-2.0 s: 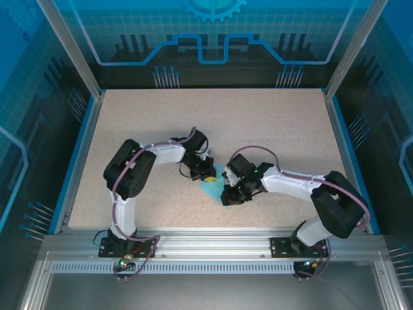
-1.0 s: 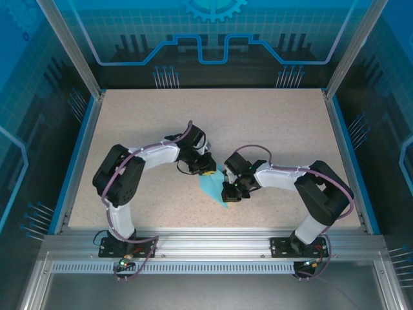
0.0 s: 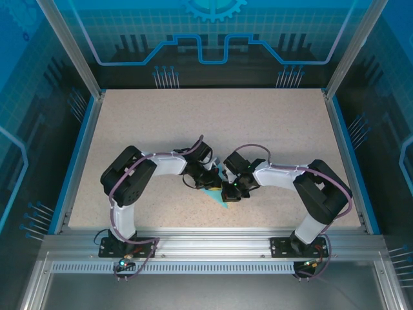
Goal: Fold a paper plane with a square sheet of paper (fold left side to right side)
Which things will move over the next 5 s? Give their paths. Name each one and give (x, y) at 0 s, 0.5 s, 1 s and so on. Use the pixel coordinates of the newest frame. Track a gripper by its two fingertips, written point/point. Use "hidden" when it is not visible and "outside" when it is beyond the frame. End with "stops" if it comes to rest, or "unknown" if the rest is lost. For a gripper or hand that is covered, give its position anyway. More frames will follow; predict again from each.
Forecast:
light blue folded paper: (214, 183) (214, 183) (214, 183) (214, 183) (214, 183) (214, 183) (214, 183) (215, 183) (217, 179) (221, 161) (222, 156)
robot's left gripper: (220, 189)/(221, 189) (220, 188)/(220, 188) (215, 182)/(215, 182) (207, 169)/(207, 169) (201, 163)/(201, 163) (193, 150)/(200, 147) (202, 175)/(209, 171) (209, 178)/(216, 175) (218, 171)/(219, 170) (220, 141)/(220, 141) (220, 133)/(221, 133)
robot's right gripper: (225, 201)/(225, 201) (226, 201)/(226, 201) (226, 201)/(226, 201) (226, 201)/(226, 201) (225, 201)/(225, 201) (223, 199)/(226, 199) (231, 179)/(242, 179) (239, 176)/(250, 177) (238, 179)/(252, 181) (229, 179)/(241, 183) (224, 169)/(229, 173)

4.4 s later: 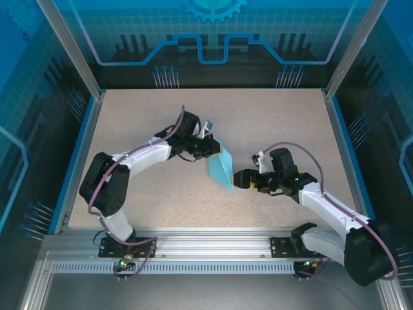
light blue folded paper: (221, 162) (222, 157) (224, 152) (225, 146) (225, 141) hidden (225, 170) (225, 173) (224, 175) (224, 176) (222, 178)
robot's left gripper: (221, 152)/(221, 152) (220, 132)/(220, 132) (221, 137)/(221, 136) (203, 136)/(213, 131) (159, 134)/(178, 129) (149, 137)/(170, 131) (155, 141)/(175, 135) (169, 150)/(185, 140) (198, 172)/(211, 163) (212, 172)/(220, 167) (216, 170)/(216, 169)
robot's right gripper: (232, 181)/(246, 184) (224, 171)/(230, 175) (227, 161)/(229, 163) (233, 160)/(234, 160) (237, 160)/(238, 159) (234, 172)/(234, 171) (226, 192)/(230, 182) (226, 193)/(239, 179) (233, 174)/(255, 170) (235, 175)/(255, 175) (232, 171)/(247, 172)

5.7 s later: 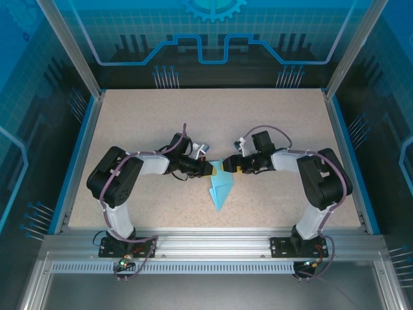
robot's left gripper: (215, 174)/(215, 174) (215, 173)/(215, 173) (212, 175)/(217, 174) (205, 164)/(216, 167) (207, 199)/(220, 208) (211, 197)/(225, 208) (213, 199)/(222, 207) (214, 201)/(220, 206) (214, 196)/(223, 205) (215, 192)/(224, 200) (217, 195)/(219, 198)
robot's right gripper: (221, 168)/(231, 169) (221, 169)/(227, 169) (228, 172)/(228, 172) (228, 175)/(228, 175) (226, 173)/(226, 173) (226, 175)/(226, 175) stops

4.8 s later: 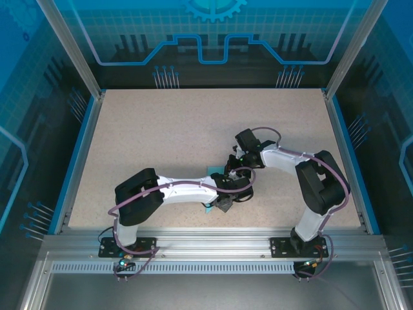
light blue folded paper: (217, 185) (218, 185) (220, 184) (220, 182) (219, 181) (218, 179) (217, 178) stops
robot's left gripper: (216, 195)/(220, 198) (219, 196)/(219, 197) (223, 195)/(223, 196) (223, 192)/(223, 192) (222, 187)/(222, 187) (218, 187)/(219, 187) (217, 185)/(217, 185) (215, 185)/(215, 185) (213, 185)/(213, 184) (212, 185)/(212, 185) (209, 185)/(212, 183)
robot's right gripper: (226, 175)/(226, 175) (225, 172)/(232, 175) (242, 167)/(258, 173) (236, 179)/(251, 183) (227, 177)/(239, 181) (224, 178)/(235, 181) (221, 178)/(232, 182) (220, 179)/(230, 183) (216, 176)/(225, 180) stops

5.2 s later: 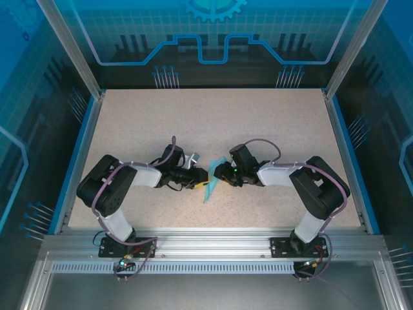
robot's left gripper: (206, 183)/(210, 180) (207, 180)/(212, 177) (211, 177)/(211, 176) stops
robot's right gripper: (215, 175)/(222, 179) (215, 175)/(222, 179) (215, 175)/(222, 178) (217, 166)/(227, 171) (214, 164)/(224, 170) (213, 164)/(223, 170) (212, 164)/(222, 170) (212, 164)/(222, 170) (211, 163)/(223, 169) (217, 163)/(220, 165) (214, 165)/(216, 166)

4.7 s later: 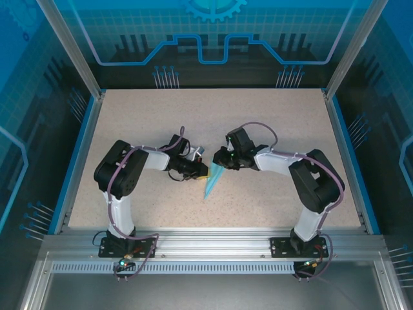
robot's left gripper: (209, 176)/(210, 176) (209, 176)/(210, 176) (209, 176)/(210, 176) (209, 176)/(210, 176) (204, 170)/(207, 169) (212, 182)/(214, 182) (210, 186)/(213, 185) (210, 188)/(213, 187) stops
robot's right gripper: (214, 161)/(217, 162) (215, 167)/(217, 168) (216, 168)/(218, 169) (218, 171)/(220, 172) (218, 171)/(220, 172) (218, 171)/(220, 172) (218, 171)/(220, 172) (218, 172)/(220, 172) (219, 172)/(220, 172) (218, 180)/(218, 180) (216, 180)/(216, 180)

